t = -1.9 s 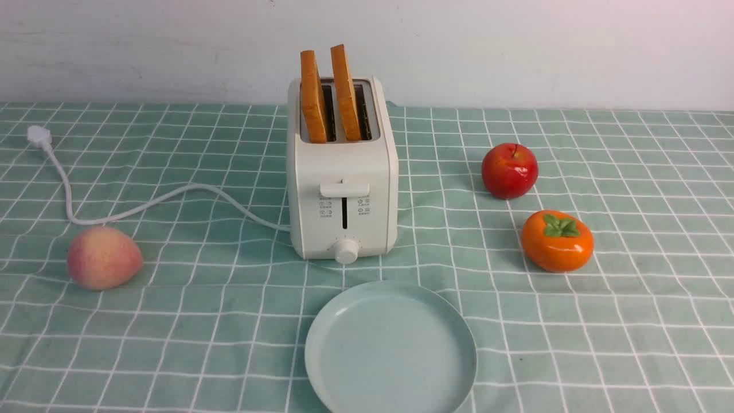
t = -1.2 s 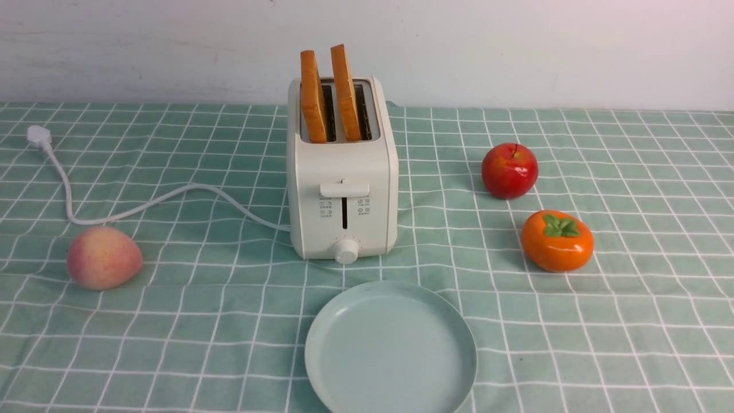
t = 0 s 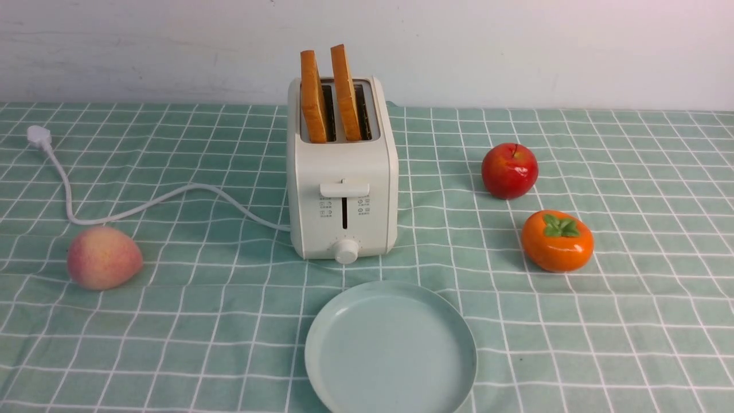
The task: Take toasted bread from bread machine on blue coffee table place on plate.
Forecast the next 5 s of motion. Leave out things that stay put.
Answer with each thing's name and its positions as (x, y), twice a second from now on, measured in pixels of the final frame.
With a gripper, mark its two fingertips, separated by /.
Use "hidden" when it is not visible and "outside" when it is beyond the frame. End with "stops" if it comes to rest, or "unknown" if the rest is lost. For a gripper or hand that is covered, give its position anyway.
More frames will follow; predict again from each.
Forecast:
robot's left gripper: outside outside outside outside outside outside outside outside outside/(11, 336) outside outside
robot's right gripper: outside outside outside outside outside outside outside outside outside (581, 232)/(602, 245) (382, 92)/(405, 92)

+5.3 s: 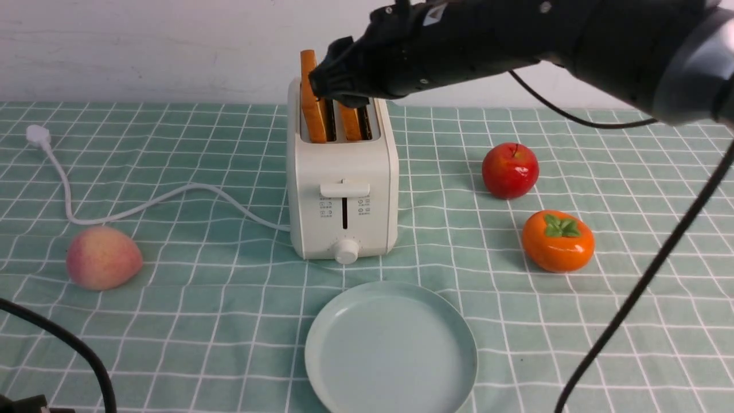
toast slice: (346, 100) (346, 100) (395, 72) (456, 38) (517, 3) (452, 156) (386, 309) (386, 350) (393, 354) stops
robot's left gripper: outside outside outside outside outside (63, 404)/(91, 389) (62, 407)/(92, 390) (102, 344)/(141, 333) (223, 151)/(262, 136) (264, 94)/(313, 81) (296, 113)/(326, 108)
robot's right gripper: (314, 83)/(343, 73) (341, 72)/(373, 67) (326, 75)/(356, 71) (346, 90)/(356, 88) outside (388, 264)/(399, 264) (388, 302)/(397, 307) (410, 292)/(449, 300) (486, 240)/(528, 230) (496, 252)/(537, 228) (496, 253)/(538, 229)

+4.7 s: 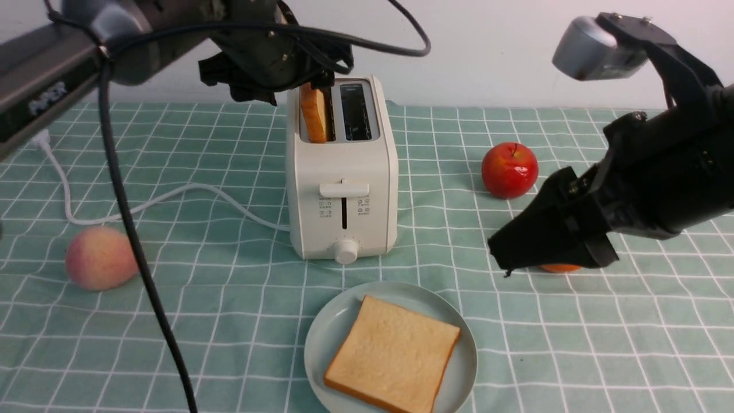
toast slice: (313, 102) (292, 84) (226, 79) (308, 341) (382, 307) (364, 328) stops
robot's left gripper: (280, 94)/(326, 85) (299, 96)/(308, 95) (129, 26)/(145, 26) (308, 348)/(318, 344) (361, 313)/(372, 308) (237, 248)/(286, 230) (317, 399)/(317, 399) outside outside (145, 404)/(145, 404) (33, 396)/(33, 396)
robot's right gripper: (496, 253)/(537, 229) (497, 253)/(538, 229) (502, 255)/(543, 229) (487, 281)/(528, 259) (491, 293)/(531, 270) (494, 297)/(534, 273) (583, 306)/(586, 305) (676, 289)/(676, 289) (702, 359)/(703, 359) (692, 389)/(694, 389) (688, 397)/(691, 396)

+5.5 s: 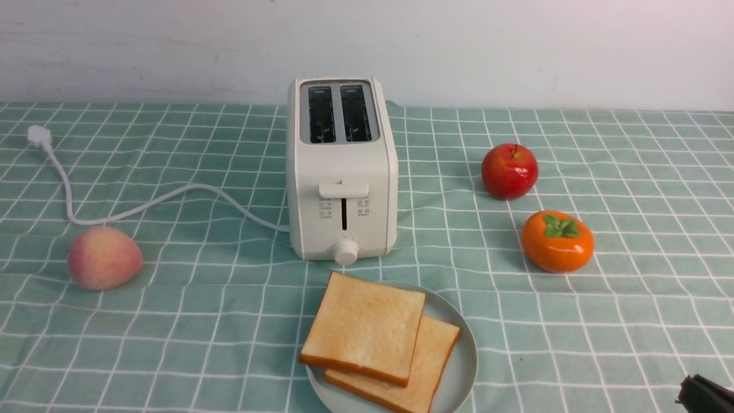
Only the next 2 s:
robot's right gripper: (687, 398)/(691, 396) (687, 398)/(692, 396) outside outside outside

